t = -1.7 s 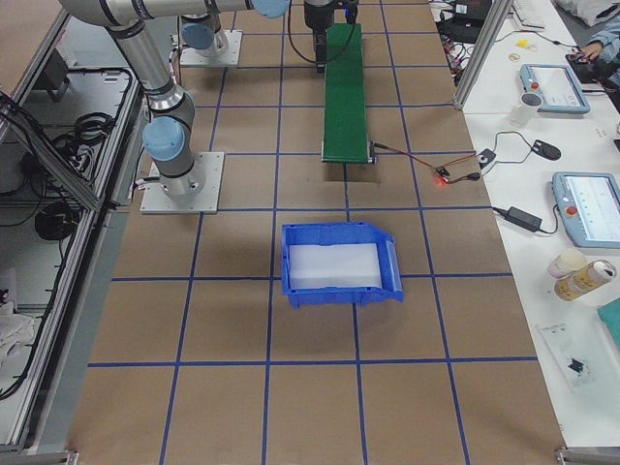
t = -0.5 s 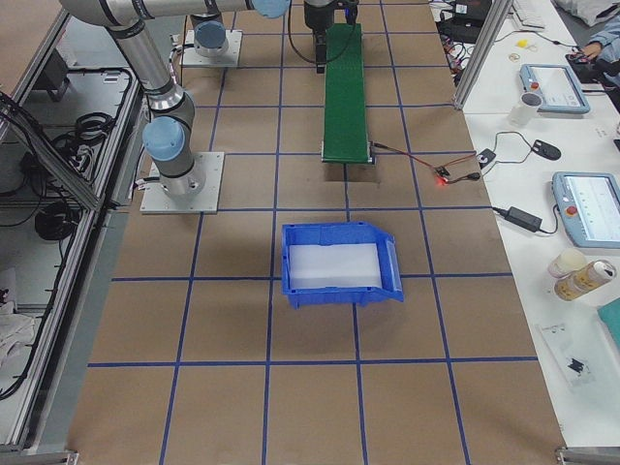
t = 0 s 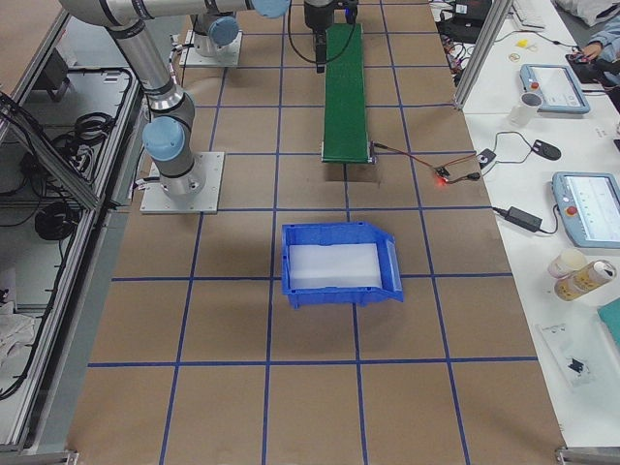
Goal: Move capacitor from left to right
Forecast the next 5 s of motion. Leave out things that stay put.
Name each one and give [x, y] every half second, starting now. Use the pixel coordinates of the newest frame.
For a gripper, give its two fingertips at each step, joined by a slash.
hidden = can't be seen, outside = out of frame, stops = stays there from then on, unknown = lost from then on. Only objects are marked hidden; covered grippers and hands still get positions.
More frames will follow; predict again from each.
robot's left gripper: outside outside outside/[327, 1] outside/[323, 4] outside/[321, 6] outside/[319, 7] [317, 1]/[318, 7] outside outside [352, 1]/[351, 5] [350, 20]/[350, 24]

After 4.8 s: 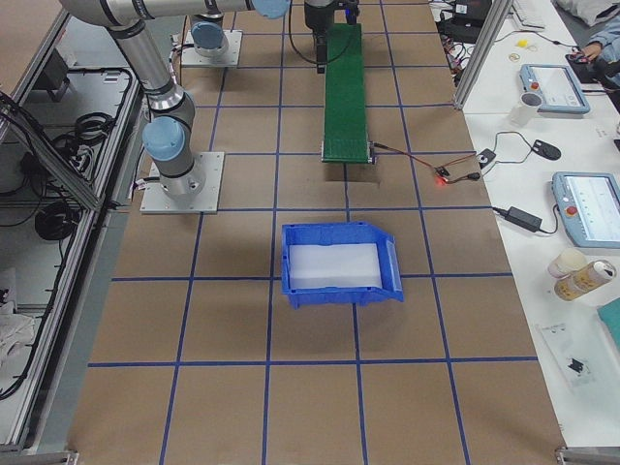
robot's left gripper: [351, 14]/[351, 19] [349, 26]/[349, 30] [345, 22]/[347, 30] outside/[342, 11] outside stops
robot's right gripper: [319, 55]/[321, 74] [319, 55]/[321, 74] [319, 55]/[321, 74] [322, 53]/[325, 72] [335, 62]/[337, 81] [359, 86]/[361, 105] [370, 95]/[372, 116] [364, 103]/[364, 125] [362, 107]/[363, 129] [359, 110]/[362, 132] [355, 113]/[359, 135]

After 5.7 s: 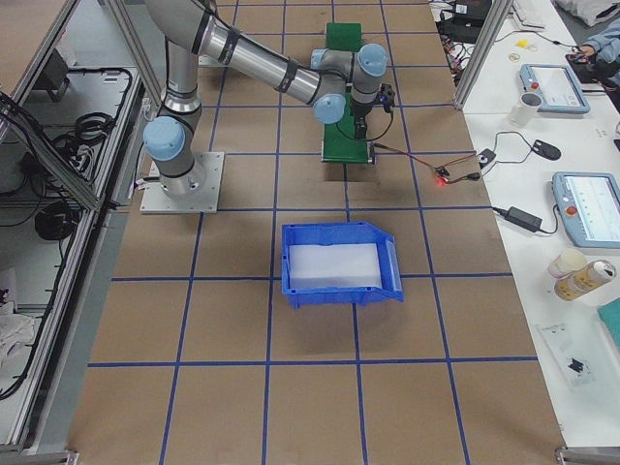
small dark capacitor: hidden hidden hidden [351, 116] [352, 124] [352, 131] [358, 150] [364, 171] [370, 193] [365, 222] [361, 251]
robot's right gripper: [354, 118]/[357, 140] [355, 117]/[356, 139] [356, 115]/[356, 137] [357, 113]/[356, 134] [356, 116]/[356, 136] [354, 124]/[356, 142] [355, 136]/[355, 143] [372, 138]/[373, 145] [371, 190]/[373, 199] [361, 246]/[365, 256] [353, 263]/[356, 274]

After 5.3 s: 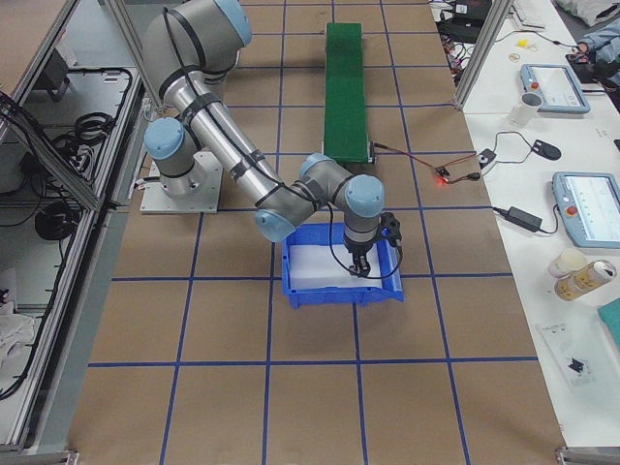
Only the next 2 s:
robot's right gripper: [353, 249]/[360, 272] [346, 174]/[350, 201] [332, 97]/[332, 120] [328, 70]/[327, 89] [325, 69]/[325, 87]

